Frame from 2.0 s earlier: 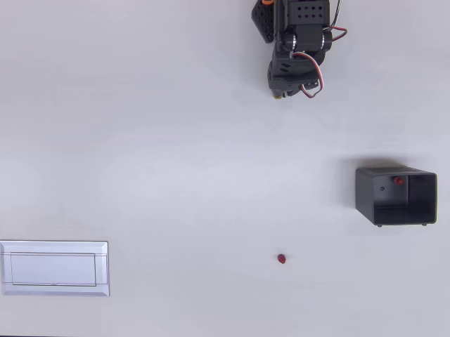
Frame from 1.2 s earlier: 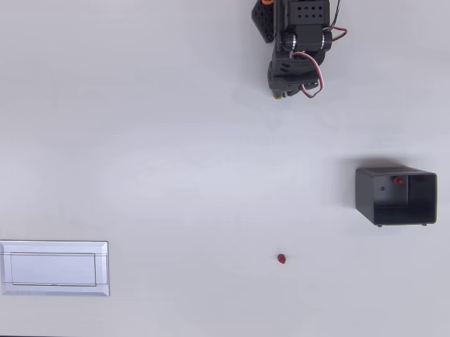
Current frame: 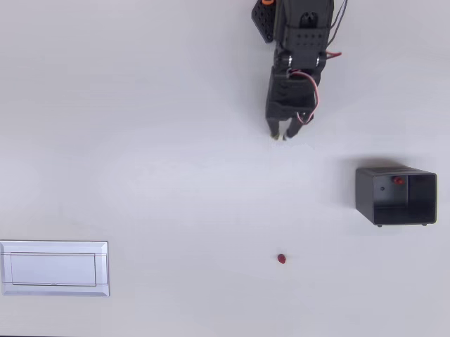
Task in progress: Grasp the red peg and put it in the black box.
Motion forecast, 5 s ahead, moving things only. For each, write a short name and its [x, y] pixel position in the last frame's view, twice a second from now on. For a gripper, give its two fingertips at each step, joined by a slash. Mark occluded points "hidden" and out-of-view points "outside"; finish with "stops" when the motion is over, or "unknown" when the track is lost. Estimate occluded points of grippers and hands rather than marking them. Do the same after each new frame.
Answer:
black robot gripper: [276, 138]/[285, 139] [278, 156]/[294, 158] [280, 176]/[297, 178] [281, 198]/[298, 199] [279, 220]/[298, 220] [278, 234]/[304, 235] [277, 243]/[305, 243] [275, 251]/[306, 252] [274, 259]/[307, 260] [274, 260]/[307, 261] [274, 260]/[302, 261]

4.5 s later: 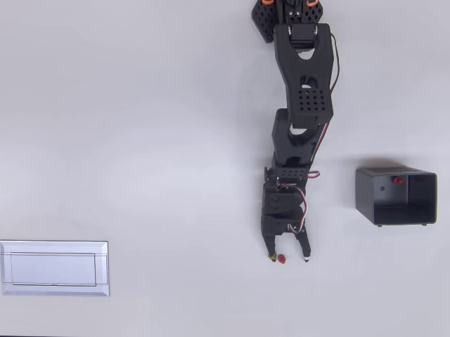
red peg: [281, 258] [281, 258] [280, 259] [279, 259] [276, 250] [303, 229] [378, 207] [397, 204] [416, 200] [397, 184] [390, 176]
black robot gripper: [274, 260]/[307, 261] [274, 260]/[302, 261] [274, 260]/[294, 261] [274, 260]/[286, 261] [271, 250]/[283, 251] [296, 229]/[310, 228] [369, 209]/[386, 202] [388, 206]/[404, 199] [408, 204]/[422, 195] [401, 207]/[426, 192] [368, 195]/[387, 189]

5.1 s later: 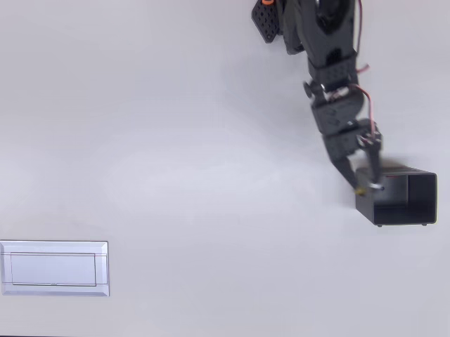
black robot gripper: [361, 192]/[378, 188] [304, 137]/[313, 136] [280, 102]/[286, 101] [280, 95]/[285, 94] stops

